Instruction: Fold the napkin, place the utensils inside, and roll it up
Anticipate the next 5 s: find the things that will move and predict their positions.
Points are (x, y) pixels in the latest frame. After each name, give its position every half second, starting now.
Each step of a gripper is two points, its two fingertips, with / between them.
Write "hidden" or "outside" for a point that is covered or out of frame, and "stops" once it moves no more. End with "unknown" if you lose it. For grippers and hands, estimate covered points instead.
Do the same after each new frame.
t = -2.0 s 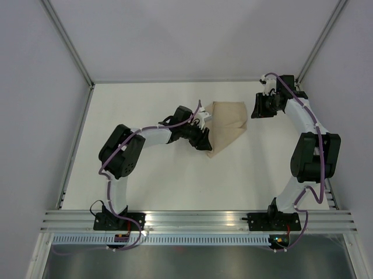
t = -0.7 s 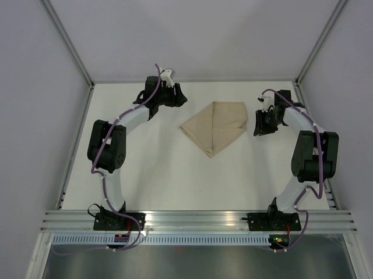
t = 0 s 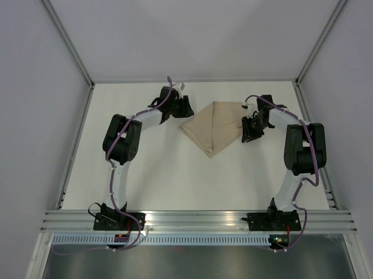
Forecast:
robot's left gripper: (187, 114)/(193, 114) (187, 118)/(193, 117) (187, 118)/(193, 117) (186, 119)/(192, 118) (187, 119)/(192, 119) (186, 120)/(192, 119) (186, 123)/(190, 122) (186, 132)/(190, 130) (187, 140)/(192, 139) (176, 133)/(184, 130) (176, 114)/(185, 112)
robot's right gripper: (243, 141)/(246, 141) (242, 141)/(245, 141) (241, 141)/(244, 140) (239, 138)/(242, 138) (239, 138)/(242, 137) (239, 137)/(242, 137) (238, 133)/(241, 132) (234, 124)/(236, 123) (228, 122)/(231, 122) (236, 120)/(241, 119) (244, 117)/(251, 113)

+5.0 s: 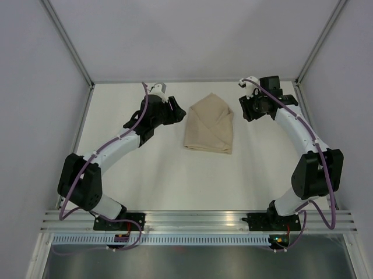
robot's left gripper: (176, 114)/(185, 112) (166, 103)/(176, 102) (165, 105)/(175, 104) (165, 105)/(175, 104) (165, 106)/(175, 105) (166, 107)/(176, 106) (169, 112)/(178, 112) (171, 115)/(180, 115) (171, 122)/(180, 122) (172, 136)/(181, 137) (185, 134)/(195, 142)
robot's right gripper: (244, 117)/(251, 113) (224, 131)/(229, 125) (212, 144)/(215, 137) (210, 149)/(213, 142) (209, 152)/(211, 144) (209, 153)/(211, 146) (208, 150)/(211, 143) (208, 148)/(209, 144) stops

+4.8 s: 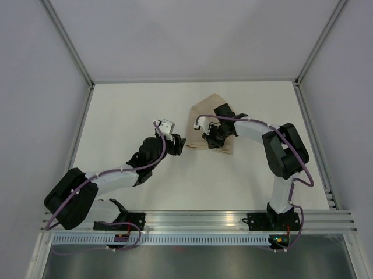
beige cloth napkin: (212, 126) (212, 126) (212, 127) (212, 128) (213, 129) (213, 130) (214, 132) (213, 133) stops
robot's left gripper: (175, 134)/(186, 138) (202, 133)/(209, 144) (205, 141)/(208, 154) (207, 140)/(208, 153) (208, 144)/(208, 149) (209, 151)/(209, 151) (214, 156)/(214, 156) (212, 157)/(212, 157) (211, 156)/(211, 156) stops
robot's right gripper: (210, 147)/(211, 146) (210, 148)/(211, 146) (211, 148)/(211, 147) (211, 149)/(212, 148) (212, 150)/(212, 149) (213, 151)/(213, 150) (222, 155)/(224, 149) (232, 150)/(236, 144) (230, 155)/(233, 145) (217, 160)/(219, 147) (213, 158)/(214, 154)

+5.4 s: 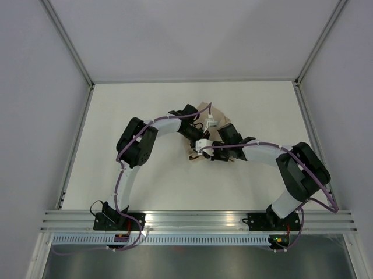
beige cloth napkin: (210, 134) (210, 133) (211, 134) (212, 135) (214, 137) (215, 139) (217, 139) (219, 141) (220, 144) (220, 146) (217, 146)
robot's left gripper: (208, 156)/(209, 157) (207, 145)/(208, 146) (195, 133)/(197, 135) (204, 138)/(207, 144) (210, 153)/(210, 160) (213, 155)/(213, 164) (216, 157)/(216, 162) (218, 161)/(218, 162) (222, 170)/(222, 171) (222, 170)/(222, 171) (218, 170)/(218, 170)
robot's right gripper: (213, 157)/(213, 155) (214, 156)/(214, 155) (216, 157)/(216, 156) (215, 158)/(215, 157) (215, 160)/(216, 160) (217, 161)/(217, 161) (217, 161)/(217, 161) (220, 161)/(220, 161) (223, 153)/(224, 150) (240, 145)/(242, 141) (231, 167)/(232, 156)

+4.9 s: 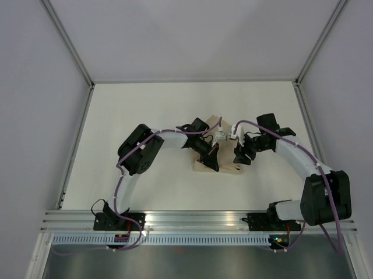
robot's left gripper: (219, 170)/(219, 170) (219, 170)/(219, 170) (218, 168)/(218, 169) (215, 155)/(216, 157) (201, 132)/(203, 135) (206, 145)/(209, 150) (211, 162)/(212, 169) (216, 158)/(217, 166) (217, 161)/(217, 163) stops
robot's right gripper: (234, 161)/(235, 151) (223, 172)/(223, 160) (219, 169)/(219, 166) (218, 165)/(218, 164) (218, 164)/(218, 163) (218, 163)/(218, 163) (218, 163)/(218, 163) (218, 163)/(218, 163) (218, 163)/(218, 163) (218, 163)/(218, 163) (220, 148)/(221, 143)

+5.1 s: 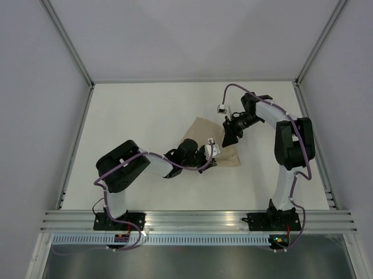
beige cloth napkin: (210, 144) (209, 146) (209, 146) (208, 146) (206, 149) stops
robot's left gripper: (216, 163)/(216, 164) (214, 164)/(215, 165) (214, 165)/(215, 165) (214, 164)/(214, 165) (209, 162)/(211, 165) (198, 145)/(201, 147) (178, 153)/(179, 154) (179, 150)/(180, 150) (171, 138)/(175, 138) (173, 125)/(177, 127) (194, 151)/(198, 157)
robot's right gripper: (222, 146)/(224, 141) (225, 167)/(226, 155) (224, 168)/(225, 154) (222, 166)/(221, 162) (220, 166)/(219, 163) (221, 169)/(220, 167) (221, 170)/(220, 167) (214, 170)/(214, 168) (211, 169)/(211, 168) stops

